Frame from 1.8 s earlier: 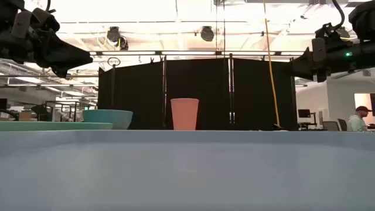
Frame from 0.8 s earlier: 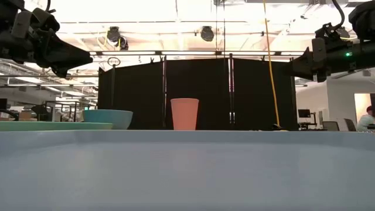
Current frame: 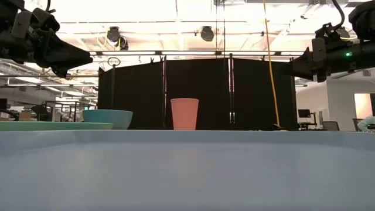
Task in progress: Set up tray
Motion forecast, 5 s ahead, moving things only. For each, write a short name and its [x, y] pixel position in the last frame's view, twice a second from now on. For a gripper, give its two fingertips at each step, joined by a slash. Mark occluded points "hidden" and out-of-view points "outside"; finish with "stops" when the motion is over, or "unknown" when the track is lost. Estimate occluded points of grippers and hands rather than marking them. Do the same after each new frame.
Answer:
pink cup: [185, 116] [185, 116] [185, 116] [185, 116] [185, 116] [185, 116] [185, 116] [185, 115] [185, 113] [142, 67] [132, 87]
robot's left gripper: [92, 60]/[89, 56] [92, 60]/[89, 56] [92, 60]/[89, 56] [93, 47]/[93, 43] [124, 68]/[127, 65] [157, 84]/[161, 80] [170, 94]/[174, 91] [172, 103]/[176, 100] [180, 93]/[180, 93] [142, 53]/[142, 53] [120, 91]/[120, 91]
robot's right gripper: [281, 70]/[283, 72] [281, 70]/[283, 72] [281, 70]/[283, 72] [281, 70]/[283, 72] [280, 59]/[282, 62] [280, 54]/[283, 58] stops

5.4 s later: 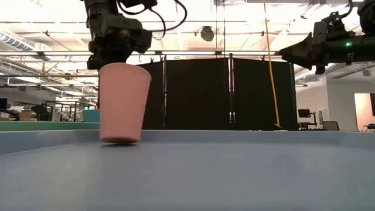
green plate: [47, 129] [47, 129] [47, 129] [47, 129] [47, 129] [47, 129] [82, 87] [118, 46] [154, 21] [176, 28] [140, 49]
robot's left gripper: [121, 97]/[122, 96] [121, 95]/[125, 93] [119, 81]/[124, 77] [74, 84]/[78, 83] [50, 123]/[54, 124] [51, 138]/[56, 140] [64, 122]/[64, 122] [99, 15]/[99, 15] outside outside outside

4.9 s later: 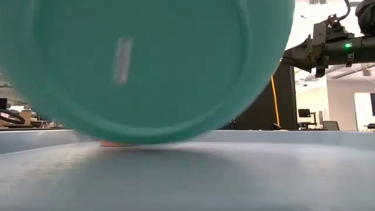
green plate: [139, 44] [144, 67] [120, 141] [123, 134] stops
blue bowl: hidden hidden hidden hidden hidden hidden hidden hidden hidden [126, 34] [106, 18]
robot's left gripper: outside [153, 11]/[152, 2] [107, 59]/outside outside [108, 23]/[115, 21] [73, 85]/[81, 82] [83, 106]/[91, 103] [84, 116]/[91, 114] [101, 96]/[101, 96] [112, 35]/[113, 34] [97, 53]/[98, 53]

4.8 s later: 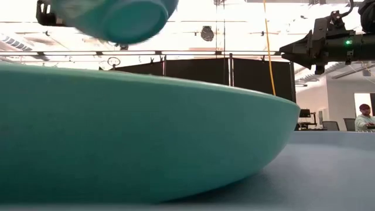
blue bowl: [114, 9] [94, 32] [90, 42] [85, 51] [82, 59] stops
robot's left gripper: [103, 28]/[104, 28] [96, 75]/[96, 75] [87, 85]/[91, 81] [137, 4]/outside [107, 44]/[105, 38] [104, 64]/[103, 60] [105, 68]/[104, 65] stops
robot's right gripper: [280, 52]/[282, 56] [280, 52]/[282, 56] [280, 52]/[282, 56] [280, 51]/[282, 56] [282, 41]/[281, 47] [294, 73]/[299, 76] [300, 112]/[307, 112] [307, 129]/[315, 130] [295, 122]/[303, 125] [281, 114]/[288, 119] [283, 125]/[289, 130]

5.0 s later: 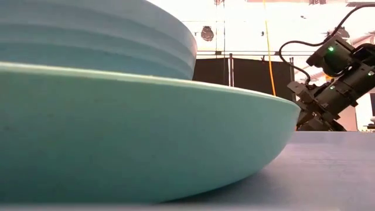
folded yellow napkin: [277, 130] [267, 124] [290, 132] [314, 141] [332, 147] stops
robot's left gripper: [105, 70]/[104, 68] [106, 71]/[105, 69] [105, 74]/[104, 71] [105, 75]/[104, 73] [105, 76]/[104, 73] [105, 76]/[104, 74] [104, 81]/[103, 79] stops
robot's right gripper: [283, 125]/[289, 130] [267, 100]/[267, 100] [289, 73]/[289, 73] [368, 94]/[368, 94] outside outside outside [365, 80]/[370, 93] [352, 105]/[357, 104] [362, 119]/[367, 115] [363, 133]/[369, 131]

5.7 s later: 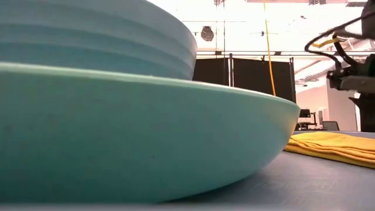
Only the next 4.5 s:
metal fork: hidden hidden hidden hidden [329, 53] [329, 69] [328, 97] [330, 116] [331, 139] [331, 142]
robot's right gripper: [362, 133]/[369, 133] outside outside outside [337, 100]/[337, 100] [318, 46]/[318, 46] [331, 103]/[331, 103] [327, 118]/[328, 118] [324, 120]/[332, 126] outside

